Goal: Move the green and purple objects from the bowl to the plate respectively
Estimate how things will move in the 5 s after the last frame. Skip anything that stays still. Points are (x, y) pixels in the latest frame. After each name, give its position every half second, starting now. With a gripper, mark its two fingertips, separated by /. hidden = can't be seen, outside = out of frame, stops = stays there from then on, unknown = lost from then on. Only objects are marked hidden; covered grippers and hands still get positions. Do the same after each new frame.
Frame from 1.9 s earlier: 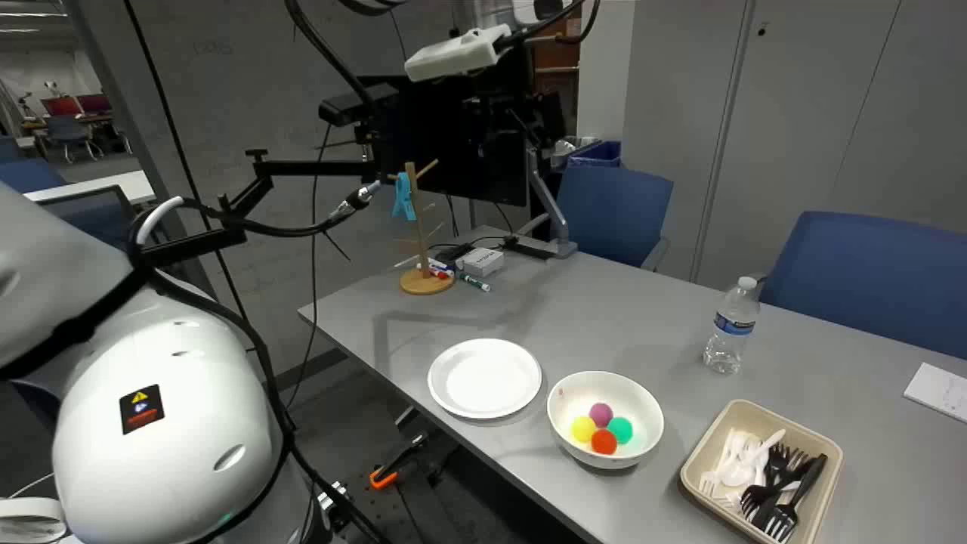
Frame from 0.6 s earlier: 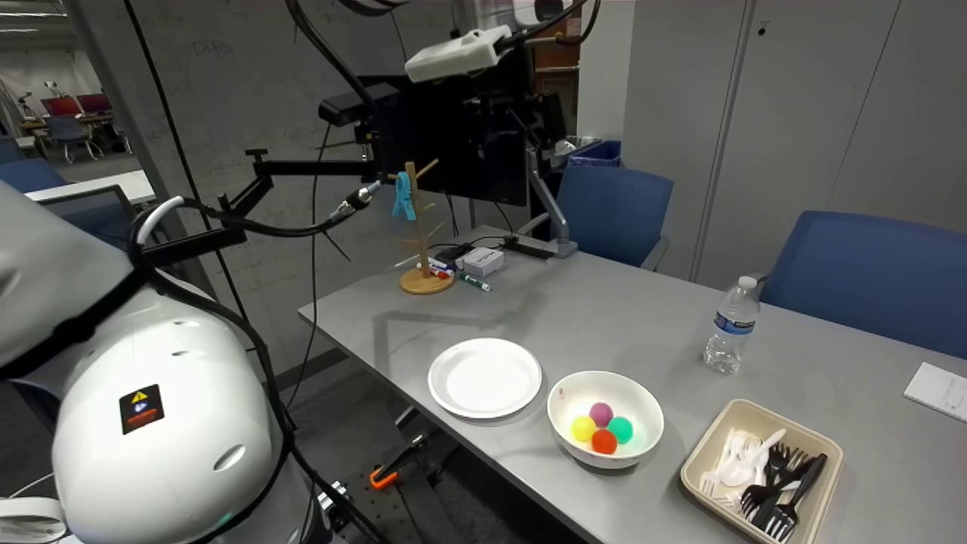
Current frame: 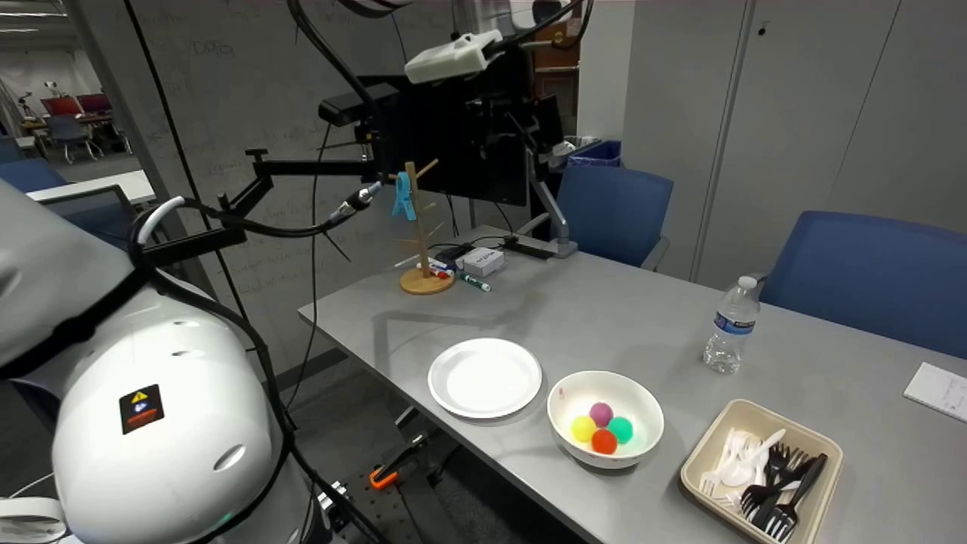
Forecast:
gripper: (544, 179)/(500, 175) (543, 180)/(500, 175) (557, 196)/(514, 189) (582, 249)/(540, 232) (580, 256)/(539, 238) (550, 300)/(520, 277) (534, 357)/(513, 328) (534, 358)/(514, 328) (559, 365)/(538, 334) (593, 392)/(574, 356) (598, 405)/(586, 367)

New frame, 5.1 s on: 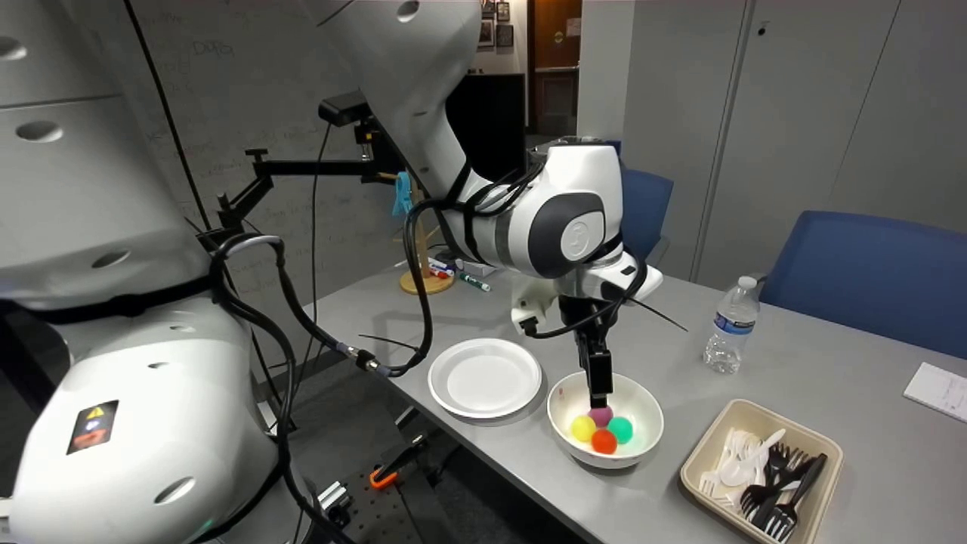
gripper: (598, 404)/(587, 367) (599, 404)/(587, 367) (600, 403)/(592, 365) (599, 403)/(592, 365) (599, 403)/(592, 365) (599, 401)/(592, 363) (604, 383)/(596, 346) (604, 379)/(597, 342) (603, 403)/(598, 364) (608, 440)/(605, 397) (614, 440)/(611, 396)

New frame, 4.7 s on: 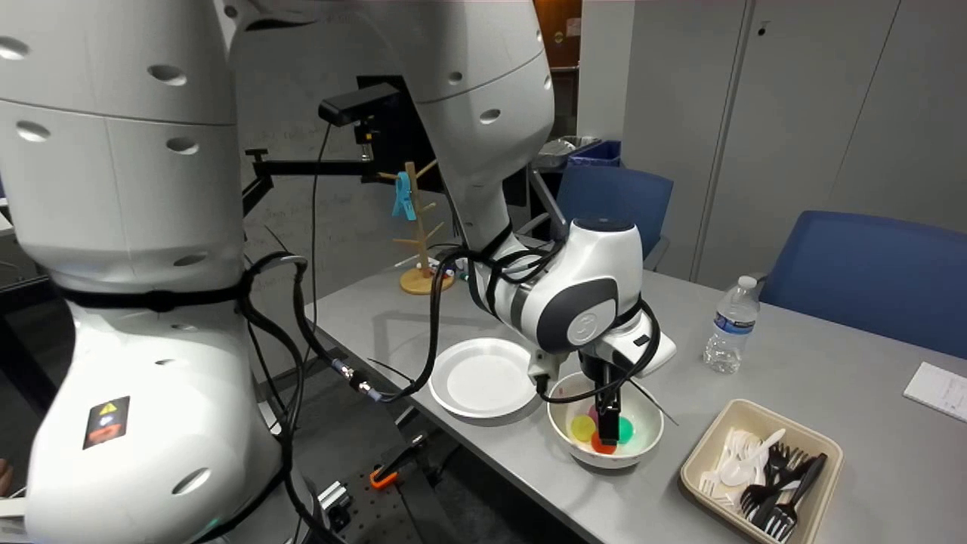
green ball: (619, 431) (623, 430) (624, 429) (627, 427) (630, 405) (603, 355) (545, 345) (497, 351) (477, 367) (489, 374) (495, 371)
purple ball: (600, 414) (599, 413) (598, 413) (603, 413) (610, 417) (613, 418) (618, 429) stops
gripper: (608, 441)/(606, 397) (618, 443)/(614, 399) (622, 442)/(619, 412) (625, 439)/(623, 418) (634, 416)/(631, 395) (607, 369)/(601, 349) (555, 354)/(550, 335) (494, 361)/(490, 342) (470, 382)/(469, 364) (489, 385)/(488, 367) (506, 381)/(502, 346)

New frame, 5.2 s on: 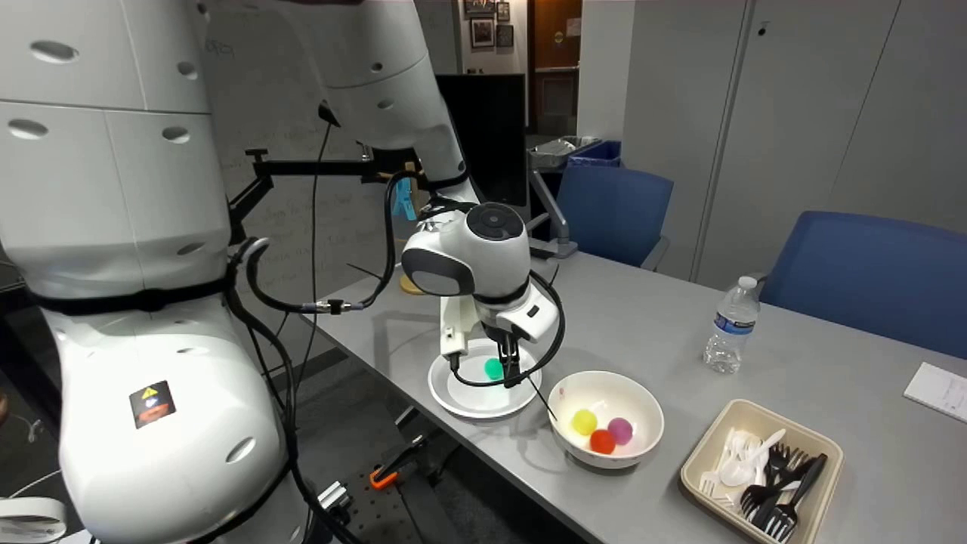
purple ball: (619, 431) (622, 431) (625, 431) (627, 431) (629, 431) (629, 431) (629, 431) (630, 431) (630, 432) (633, 418) (638, 399)
gripper: (511, 380)/(505, 341) (527, 386)/(515, 347) (550, 395)/(532, 357) (556, 377)/(533, 341) (576, 361)/(549, 327) (613, 394)/(582, 359) (634, 420)/(604, 381) (640, 446)/(613, 404) (639, 455)/(616, 414) (632, 449)/(622, 430) (637, 439)/(626, 420)

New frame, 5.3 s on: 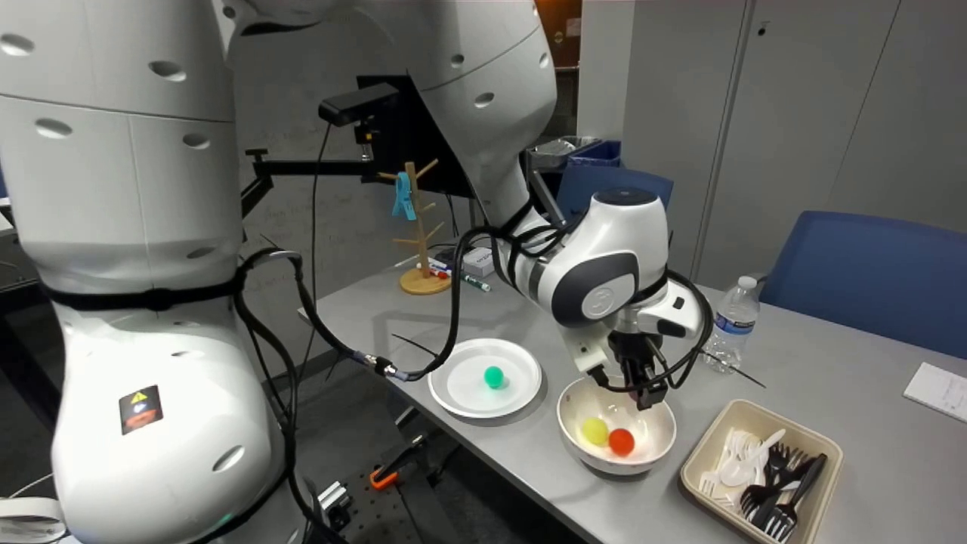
purple ball: (641, 387) (597, 358) (553, 329) (516, 348) (507, 363) (506, 373) stops
yellow ball: (595, 431) (596, 431) (597, 431) (597, 431) (597, 431) (597, 431) (597, 431) (597, 431) (608, 438) (621, 447) (633, 455)
red ball: (621, 441) (620, 443) (618, 444) (618, 444) (618, 444) (618, 444) (618, 444) (618, 444) (626, 440) (635, 435) (644, 431)
white bowl: (616, 425) (616, 425) (616, 425) (616, 425) (616, 425) (616, 425) (616, 425) (616, 425) (626, 428) (636, 432) (647, 435)
gripper: (643, 407)/(632, 389) (620, 356)/(609, 340) (557, 342)/(548, 325) (514, 367)/(506, 350) (502, 378)/(496, 361) (499, 375)/(493, 354) (503, 386)/(492, 348) (523, 388)/(505, 351) (570, 407)/(542, 370) (587, 375)/(555, 341) (628, 321)/(592, 291)

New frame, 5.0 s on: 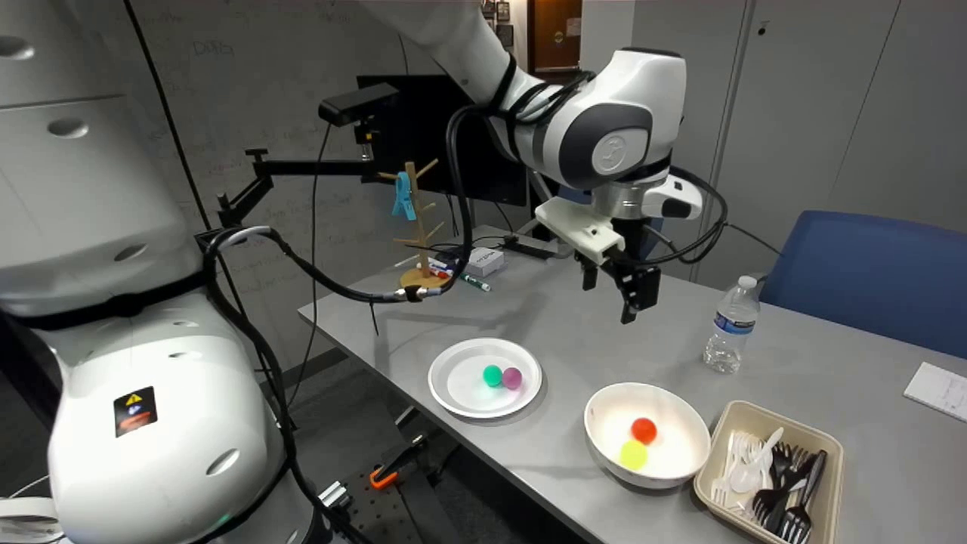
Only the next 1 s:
gripper: (628, 321)/(592, 291) (661, 309)/(621, 282) (661, 308)/(622, 282)

